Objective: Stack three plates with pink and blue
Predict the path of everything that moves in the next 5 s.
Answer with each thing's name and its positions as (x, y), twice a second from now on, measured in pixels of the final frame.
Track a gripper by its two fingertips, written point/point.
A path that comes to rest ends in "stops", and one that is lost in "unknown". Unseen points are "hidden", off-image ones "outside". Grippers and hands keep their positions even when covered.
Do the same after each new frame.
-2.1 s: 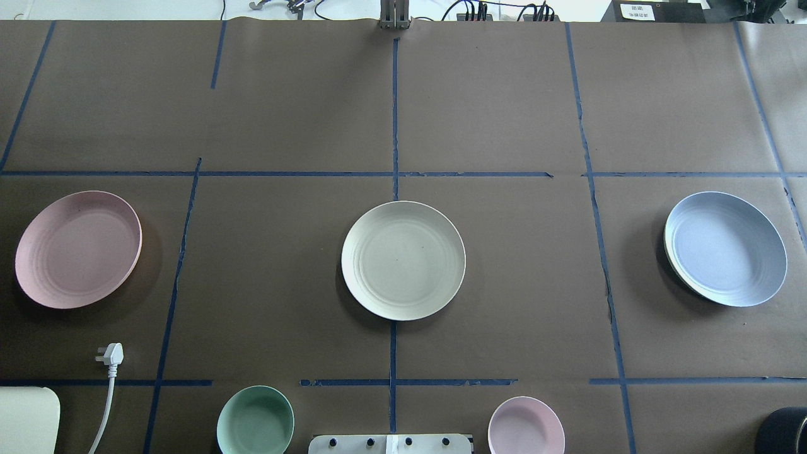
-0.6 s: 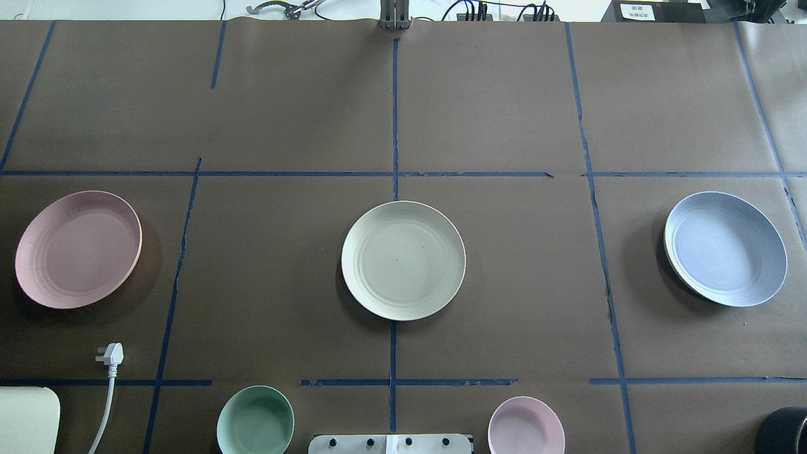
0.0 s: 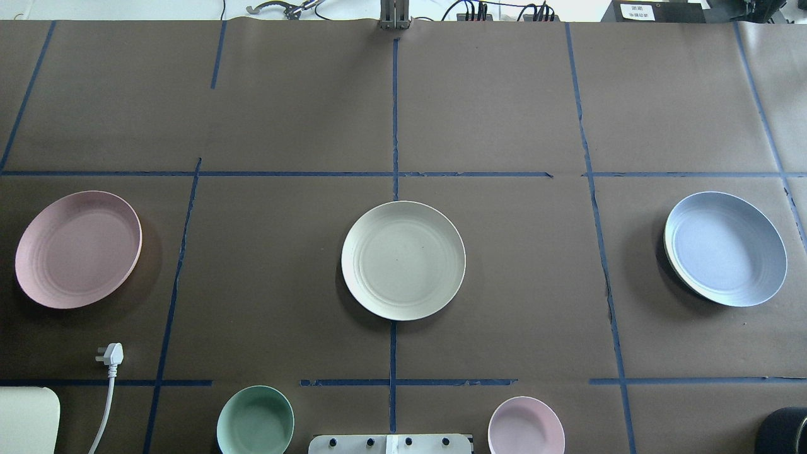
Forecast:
pink plate: (78, 250) (78, 250) (80, 250) (120, 233) (188, 209) (303, 218) (400, 261) stops
robot's left gripper: outside outside/(27, 258) (18, 265)/(51, 261) (56, 249)/(63, 248) (123, 211)/(124, 211) (257, 217)/(258, 217) (340, 264)/(342, 264) (346, 261)/(347, 260) (343, 252)/(347, 252) (322, 221)/(354, 218) (311, 216)/(352, 210)

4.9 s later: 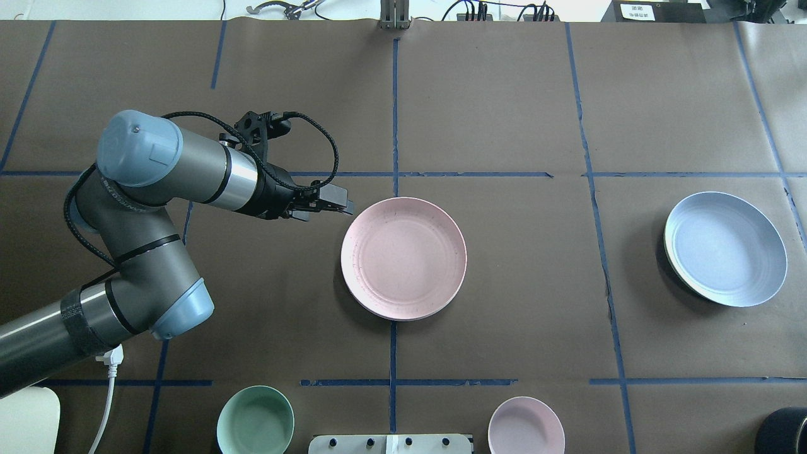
light blue plate: (726, 248) (726, 248) (724, 247) (716, 242) (666, 228) (546, 242) (472, 247) (405, 250) (399, 254) stops
robot's left gripper: (312, 216)/(353, 210) (309, 217)/(350, 210) (305, 218)/(346, 212) (302, 220)/(343, 213) (302, 220)/(342, 214) (300, 220)/(341, 214) (300, 219)/(341, 213) (300, 219)/(341, 213) (300, 219)/(341, 212) (273, 213)/(313, 205) (162, 179)/(201, 178)
robot's right gripper: outside (772, 236)/outside (752, 228)/(786, 225) (757, 233)/(762, 233) (717, 219)/(718, 219) (602, 233)/(604, 233) (492, 259)/(494, 259) (458, 256)/(461, 257) (450, 247)/(459, 250) (495, 239)/(536, 255) (631, 208)/(675, 223)

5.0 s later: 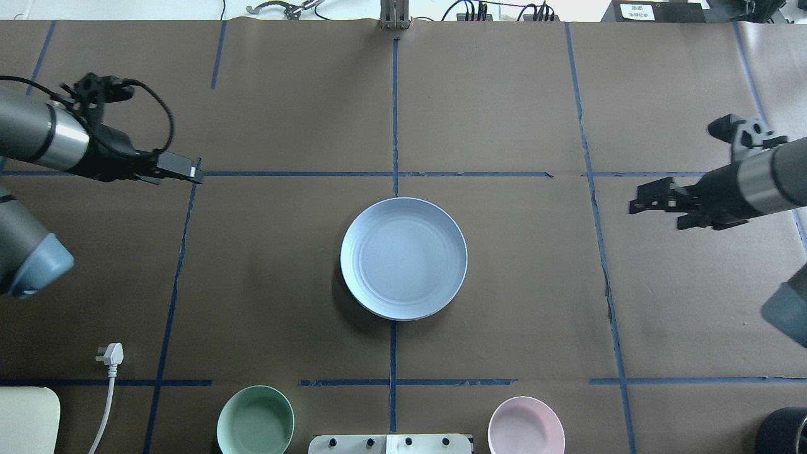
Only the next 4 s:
robot's left gripper: (162, 179)/(201, 178) outside/(41, 160) outside outside outside outside stops
robot's right gripper: (631, 208)/(675, 223) (794, 200)/outside outside outside outside outside outside outside outside

